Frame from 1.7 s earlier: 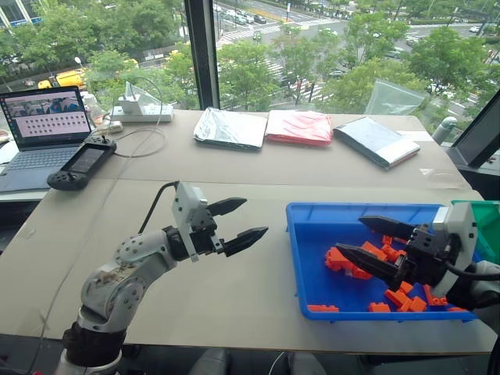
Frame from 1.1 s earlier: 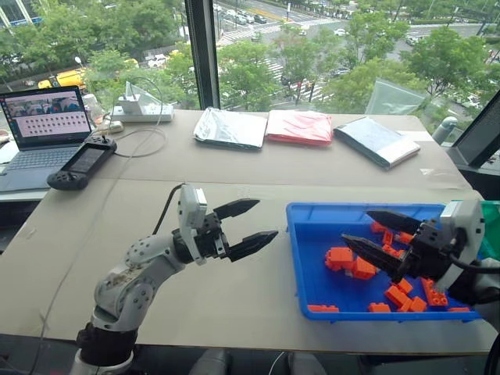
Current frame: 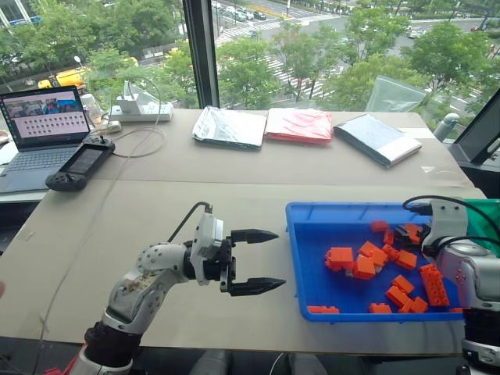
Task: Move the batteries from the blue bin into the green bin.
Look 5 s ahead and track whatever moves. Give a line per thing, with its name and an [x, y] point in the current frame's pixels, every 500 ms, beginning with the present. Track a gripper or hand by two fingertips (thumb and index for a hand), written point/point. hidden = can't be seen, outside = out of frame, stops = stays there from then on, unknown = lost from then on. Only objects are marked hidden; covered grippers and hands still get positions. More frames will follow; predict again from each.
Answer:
orange toy block: [412, 233] [438, 222] [458, 227] [455, 283] [455, 285] [455, 285] [455, 285] [455, 285] [455, 285] [455, 285] hidden
left gripper: [279, 237]/[286, 281] [277, 237]/[285, 281] [275, 237]/[284, 280] [273, 235]/[283, 277] [274, 233]/[285, 275] [274, 231]/[286, 273] [273, 230]/[285, 271] [273, 230]/[286, 271] [275, 227]/[288, 269] stops
right gripper: [418, 227]/[397, 227] [443, 215]/[424, 219] [460, 214]/[442, 224] [444, 245]/[421, 257] [419, 227]/[395, 234] [413, 230]/[393, 237] [409, 231]/[399, 239] outside outside [405, 215]/[381, 235] [361, 248]/[353, 280]
human hand: [2, 289]/[0, 258] outside outside outside outside [28, 279]/[0, 231] outside outside outside outside outside

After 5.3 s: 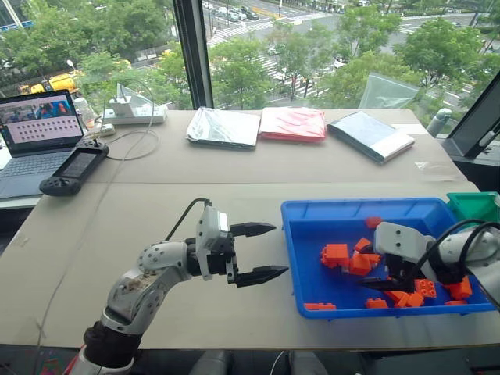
grey battery: [366, 260] [366, 260] [366, 260] [366, 260] [366, 260] [365, 262] [363, 263] [423, 242] [492, 220] hidden hidden
orange toy block: [361, 266] [359, 268] [415, 254] [433, 245] [434, 237] [434, 237] [434, 237] [434, 237] [434, 237] [434, 237] hidden
right gripper: [359, 250]/[355, 282] [359, 254]/[356, 273] [420, 245]/[412, 258] [410, 246]/[400, 264] [365, 252]/[350, 280] [366, 255]/[355, 273] [367, 258]/[359, 267] outside outside [398, 196]/[376, 208] [332, 235]/[327, 270]

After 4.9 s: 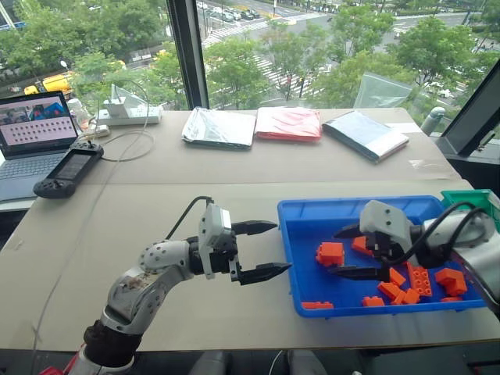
grey battery: [344, 262] [344, 262] [344, 262] [344, 262] [344, 262] [343, 261] [345, 251] [381, 209] [459, 181] hidden hidden
orange toy block: [337, 255] [337, 255] [346, 246] [398, 221] hidden hidden hidden [420, 240] [420, 240] [420, 240] hidden
right gripper: [333, 235]/[327, 270] [330, 234]/[326, 267] [346, 234]/[341, 250] [395, 212]/[386, 230] [364, 223]/[356, 255] [340, 242]/[338, 275] [343, 238]/[342, 266] [383, 198]/[373, 219] [466, 169]/[459, 190] [493, 169]/[472, 176] [390, 205]/[370, 232]

